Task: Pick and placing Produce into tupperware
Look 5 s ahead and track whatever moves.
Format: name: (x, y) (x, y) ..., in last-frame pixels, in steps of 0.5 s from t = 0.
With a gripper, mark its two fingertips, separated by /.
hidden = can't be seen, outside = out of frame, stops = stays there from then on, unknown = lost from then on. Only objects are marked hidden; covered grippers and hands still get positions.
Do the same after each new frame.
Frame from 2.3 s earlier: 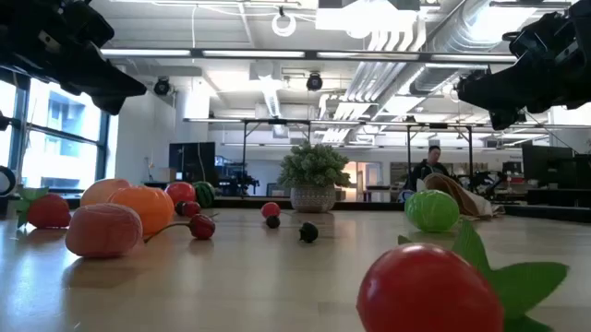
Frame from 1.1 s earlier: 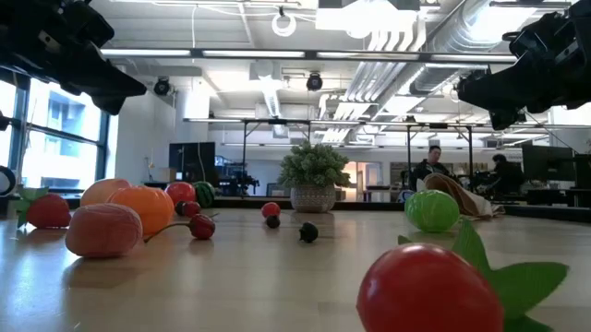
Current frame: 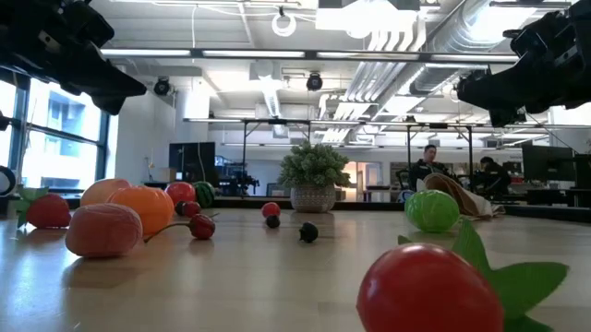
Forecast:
robot's left gripper: (144, 91)/(143, 90) (143, 93)/(142, 92) (134, 109)/(133, 108) (140, 101)/(139, 100) (158, 50)/(158, 49) outside outside (150, 8)/(149, 6) (142, 16)/(140, 14) stops
robot's right gripper: (462, 93)/(458, 98) (462, 93)/(458, 97) (461, 84)/(457, 90) (461, 82)/(457, 89) (461, 53)/(457, 61) outside/(473, 0) outside (444, 24)/(439, 35) outside outside outside

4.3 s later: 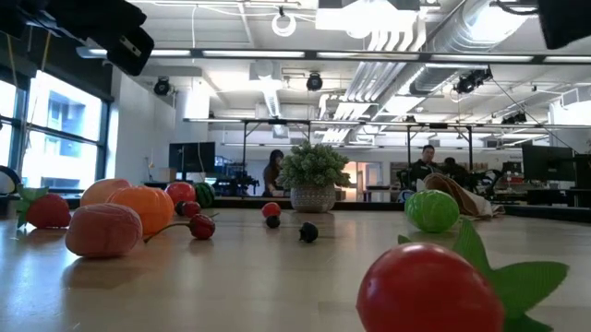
clear plastic tupperware: hidden hidden hidden hidden hidden (484, 201) (435, 200) (411, 199) (369, 199) (345, 199) (336, 199)
robot's right gripper: outside outside outside (544, 200)/(546, 197) (473, 192)/(476, 188) (401, 194)/(404, 193) (363, 185)/(366, 187) (347, 188)/(350, 190) (306, 194)/(309, 194) (288, 195)/(292, 195) (273, 187)/(277, 189)

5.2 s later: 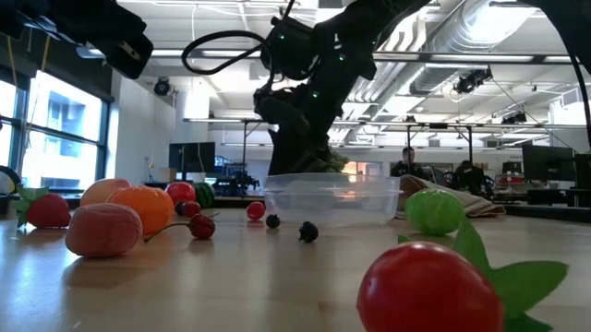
robot's left gripper: (142, 25)/(141, 23) (142, 25)/(141, 23) (143, 25)/(141, 24) (144, 24)/(142, 22) (144, 24)/(142, 22) (143, 25)/(141, 24) (143, 26)/(141, 25) (141, 47)/(140, 46) (144, 70)/(143, 69) stops
robot's right gripper: (269, 185)/(273, 187) (278, 167)/(281, 168) (325, 59)/(326, 60) (408, 18)/(411, 19) (505, 115)/(505, 118) (462, 108)/(459, 112) (464, 106)/(458, 119) (464, 117)/(454, 129) (463, 159)/(453, 165) (459, 172)/(449, 179) (449, 172)/(439, 179)

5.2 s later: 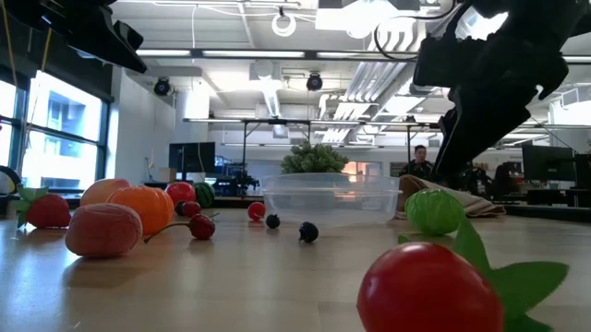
green toy cabbage: (435, 211) (435, 211) (435, 211) (434, 211) (432, 211) (427, 203) (399, 164) (371, 124) (339, 110) (316, 140) (312, 197)
robot's right gripper: (445, 172)/(436, 179) (445, 169)/(439, 178) (446, 178)/(440, 189) (440, 217)/(433, 220) (423, 222)/(420, 224) (427, 224)/(424, 226) (424, 221)/(421, 224) (393, 172)/(387, 184) (305, 57)/(306, 67) (302, 154)/(304, 159) (308, 202)/(311, 202)

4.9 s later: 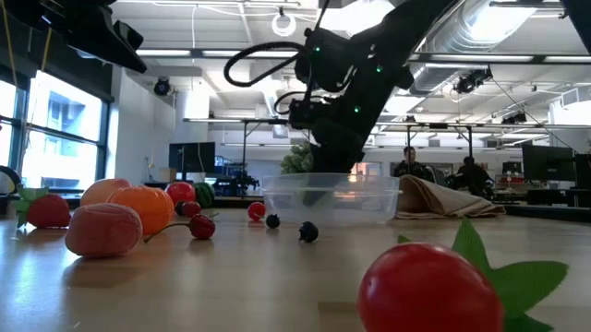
robot's right gripper: (307, 201)/(311, 200) (306, 201)/(310, 200) (305, 200)/(310, 199) (308, 176)/(311, 178) (313, 41)/(307, 70) outside outside/(342, 63) outside/(350, 53) outside/(417, 126) (546, 197)/(372, 212) outside/(393, 212)

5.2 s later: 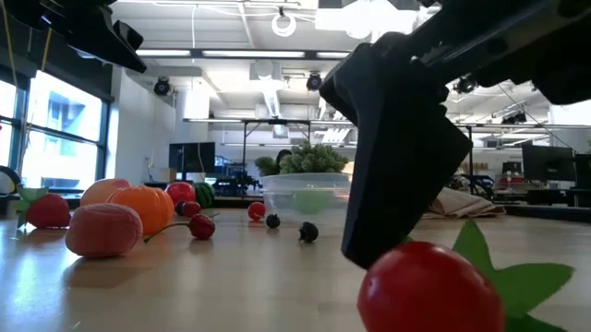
red tomato with green leaves: (450, 294) (441, 293) (441, 293) (428, 291) (427, 291) (377, 166) (328, 58) (339, 143) (345, 190) (344, 197) (343, 200)
robot's right gripper: outside/(393, 248) outside/(374, 252) outside/(406, 317) outside/(420, 323) outside/(420, 317) (386, 162)/(357, 161) (326, 59)/(322, 61) (332, 141)/(333, 142) (343, 188)/(344, 189) (343, 199)/(344, 200) (337, 202)/(338, 203)

